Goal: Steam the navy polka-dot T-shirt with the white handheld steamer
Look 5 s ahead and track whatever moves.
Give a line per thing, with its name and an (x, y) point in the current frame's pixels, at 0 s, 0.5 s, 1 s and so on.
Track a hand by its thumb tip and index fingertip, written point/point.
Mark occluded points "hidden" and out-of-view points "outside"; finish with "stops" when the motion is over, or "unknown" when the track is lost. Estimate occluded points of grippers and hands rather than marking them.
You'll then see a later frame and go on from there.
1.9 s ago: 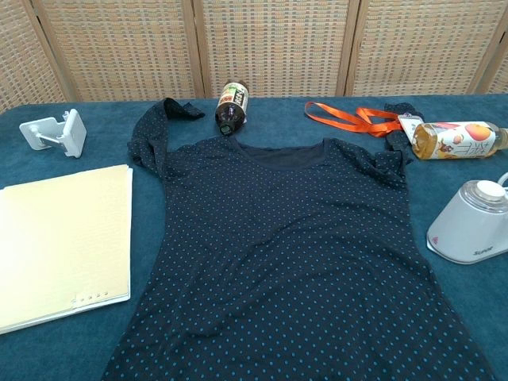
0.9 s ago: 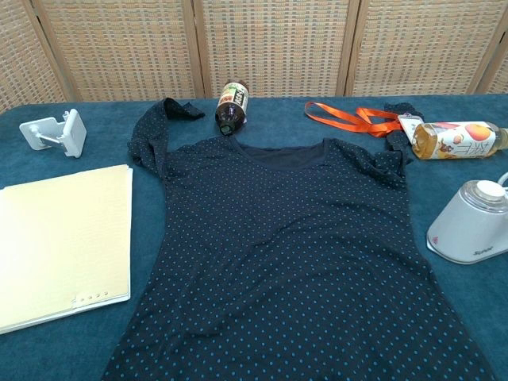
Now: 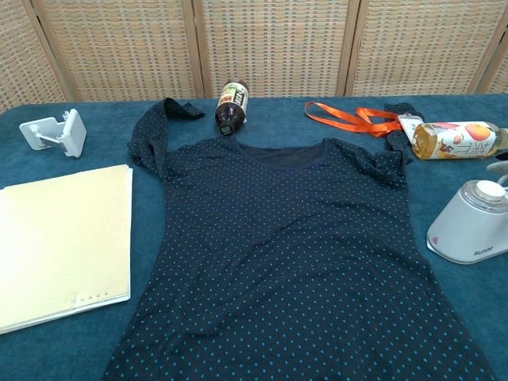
white handheld steamer: (481, 221) (476, 217) (467, 213) (470, 193) (442, 156) (340, 166) (256, 208) (253, 226) (306, 212) (345, 200) (318, 219)
five-fingered robot hand: (487, 167)/(495, 156) (471, 175)/(473, 159) (495, 200)/(471, 168) (506, 194)/(482, 154) (485, 157)/(454, 115) (384, 161)/(343, 124) (296, 199)/(256, 166) (293, 216)/(254, 184) (343, 206)/(306, 173) (382, 197)/(346, 164) (356, 214)/(319, 181)

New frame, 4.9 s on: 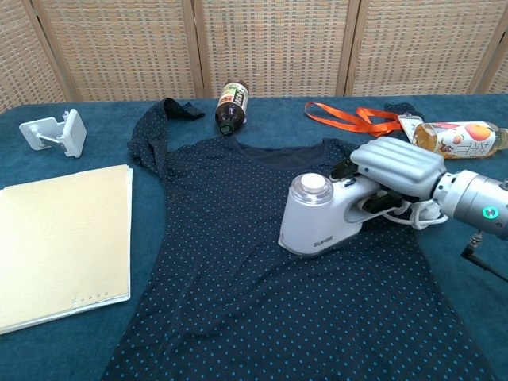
white handheld steamer: (330, 209) (271, 259) (314, 241) (361, 223) (385, 218) (353, 247) (320, 307) (325, 323) (370, 267) (400, 216) (452, 152)
five-fingered robot hand: (367, 206)/(331, 174) (313, 244)/(270, 210) (352, 229)/(311, 196) (395, 213)/(357, 180) (417, 207)/(380, 174) (389, 230)/(346, 196) (361, 275)/(306, 241) (365, 287)/(304, 253) (407, 244)/(356, 210) (438, 202)/(394, 167) (493, 145)/(458, 109)

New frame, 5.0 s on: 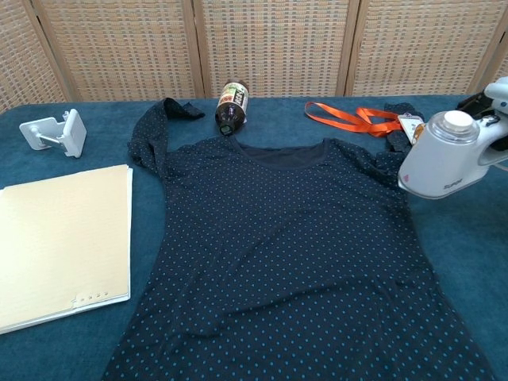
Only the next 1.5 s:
white handheld steamer: (452, 152) (475, 174) (473, 178) (473, 178)
five-fingered robot hand: (493, 145)/(458, 109) (506, 168)/(484, 138) (466, 120)/(475, 107) (483, 110)/(493, 98)

